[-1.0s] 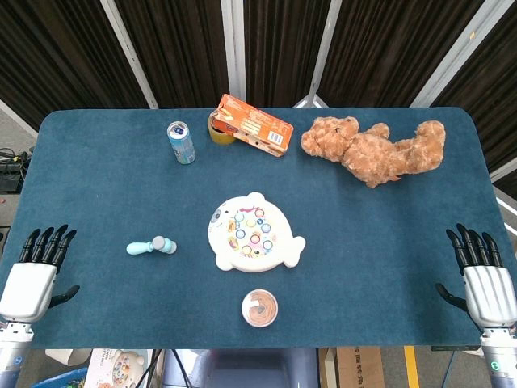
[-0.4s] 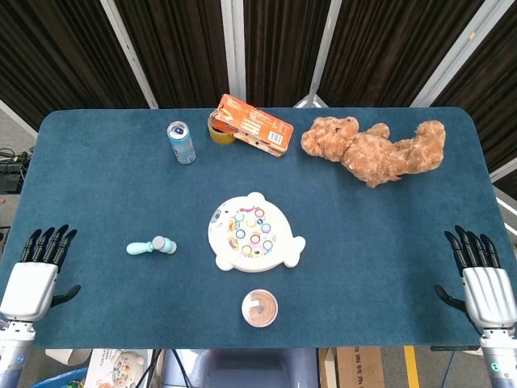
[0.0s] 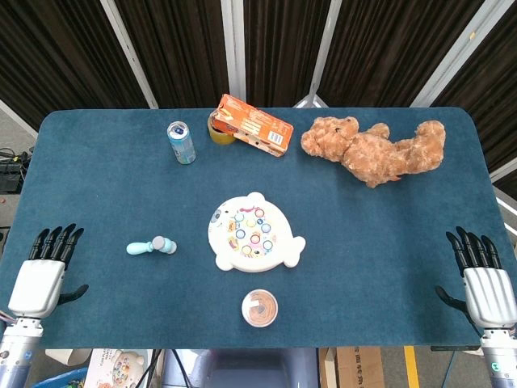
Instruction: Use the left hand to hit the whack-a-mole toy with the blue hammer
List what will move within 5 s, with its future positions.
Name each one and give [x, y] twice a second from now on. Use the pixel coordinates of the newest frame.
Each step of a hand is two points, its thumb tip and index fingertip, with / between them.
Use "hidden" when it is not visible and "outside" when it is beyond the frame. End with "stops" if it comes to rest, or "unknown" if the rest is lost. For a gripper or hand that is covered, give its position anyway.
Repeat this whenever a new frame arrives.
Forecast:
light blue toy hammer: [153, 246] [153, 246] [153, 246] [153, 246] [153, 246] [153, 246] [153, 246] [153, 242] [158, 227] [177, 208] [212, 203]
left robot hand: [87, 286]/[82, 229] [107, 263]/[107, 227] [134, 248]/[136, 230] [146, 252]/[146, 234] [152, 252]/[152, 236] [154, 252]/[155, 236] [155, 251]/[155, 236] [153, 247]/[153, 234] [158, 234]/[158, 221] [177, 216]/[179, 202] [215, 213]/[216, 197]

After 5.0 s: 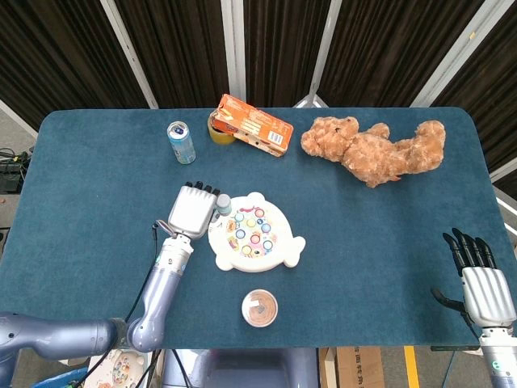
light blue toy hammer: [212, 203] [222, 207] [225, 210] [232, 209] [235, 212] [236, 215] [218, 211] [176, 222] [160, 233] [160, 238] [157, 239]
left robot hand: [215, 213]/[216, 197] [225, 218]/[227, 201] [228, 220]/[230, 203] [234, 220]/[237, 203] [237, 223]/[240, 206] [238, 226]/[241, 209] [221, 221]/[224, 205] [177, 230]/[180, 215] [161, 242]/[164, 227] [161, 247]/[165, 229] [156, 254]/[162, 217]

